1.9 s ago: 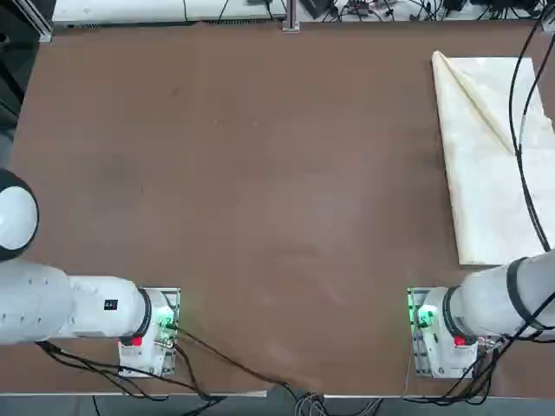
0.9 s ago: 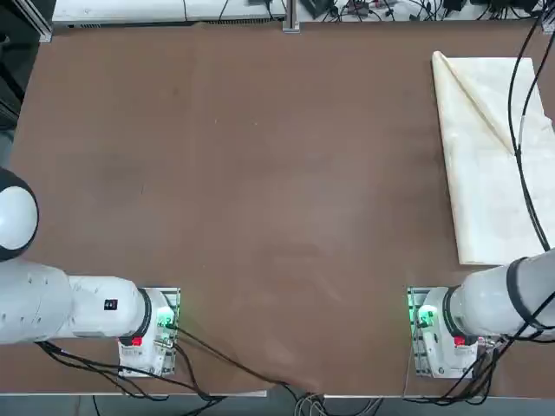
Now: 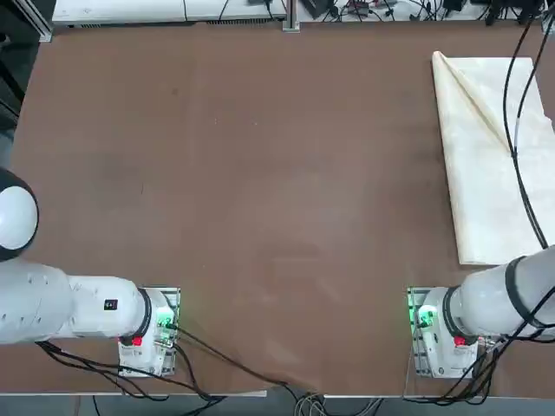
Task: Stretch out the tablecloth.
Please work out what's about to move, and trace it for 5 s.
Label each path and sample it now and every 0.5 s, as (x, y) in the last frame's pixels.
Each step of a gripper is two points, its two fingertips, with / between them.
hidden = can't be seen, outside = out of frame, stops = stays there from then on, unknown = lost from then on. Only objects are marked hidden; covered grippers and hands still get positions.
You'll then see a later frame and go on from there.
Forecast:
right gripper: (488, 24)/(522, 23) (499, 42)/(531, 38) (514, 65)/(539, 56) (517, 85)/(528, 82) (515, 101)/(518, 102) (509, 115)/(511, 117) (507, 128)/(509, 130) (506, 134)/(508, 136) (506, 141)/(508, 143) (504, 148)/(507, 150) (503, 150)/(505, 152)

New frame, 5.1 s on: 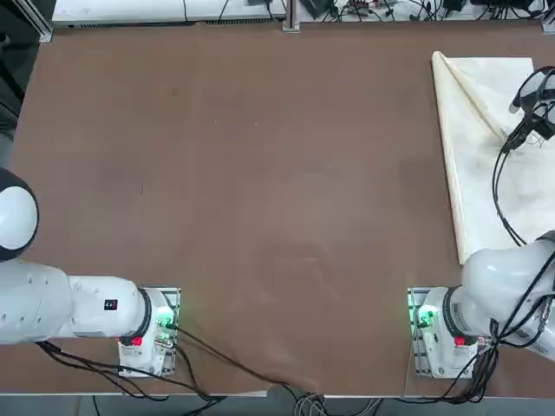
right gripper: (502, 151)/(505, 153) (501, 147)/(504, 149) (496, 141)/(499, 143) (482, 134)/(484, 137) (468, 127)/(470, 130) (453, 120)/(455, 123) (438, 115)/(440, 119) (428, 105)/(429, 109) (420, 95)/(421, 98) (413, 88)/(414, 92) (407, 75)/(408, 78)

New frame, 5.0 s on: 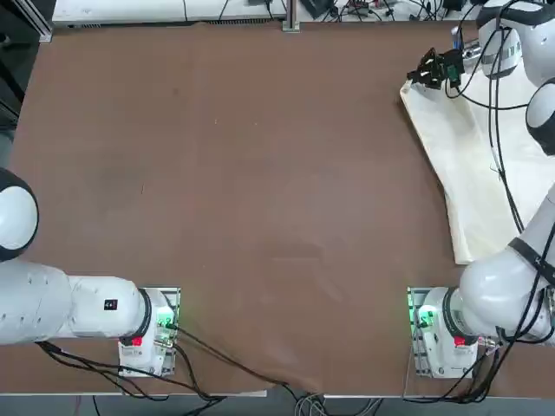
white tablecloth: (489, 159) (482, 161) (472, 161) (467, 160) (464, 160) (462, 159) (459, 159) (457, 158) (454, 158) (450, 158) (447, 159)
right gripper: (407, 75)/(408, 78) (396, 66)/(397, 69) (391, 52)/(392, 55) (382, 47)/(383, 50) (378, 47)/(378, 50) (377, 45)/(377, 48) (371, 44)/(371, 48) (365, 44)/(365, 47) (359, 44)/(360, 47) (354, 44)/(355, 49) (349, 45)/(349, 52)

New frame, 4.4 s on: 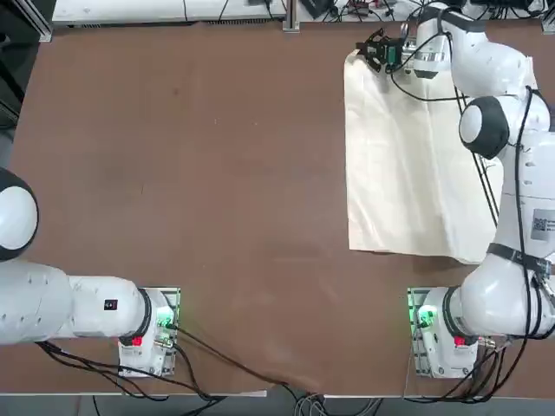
right gripper: (356, 44)/(356, 48) (350, 45)/(351, 51) (345, 46)/(345, 55) (340, 48)/(340, 57) (335, 49)/(336, 58) (354, 26)/(359, 46) (378, 23)/(390, 41) (406, 28)/(422, 41) (426, 48)/(439, 56) (420, 74)/(429, 78) (408, 84)/(414, 86)

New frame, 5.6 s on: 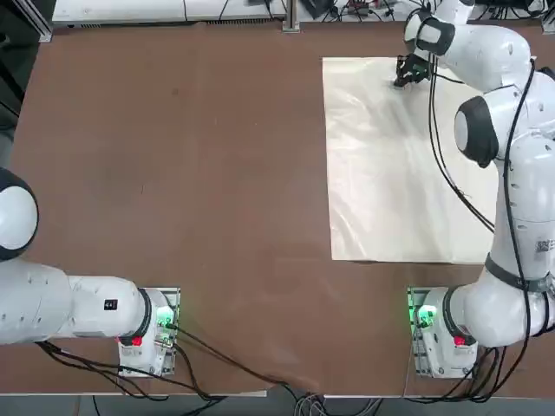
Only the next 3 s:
right gripper: (395, 84)/(400, 86) (391, 83)/(396, 86) (397, 59)/(410, 66) (411, 19)/(434, 25) outside outside outside

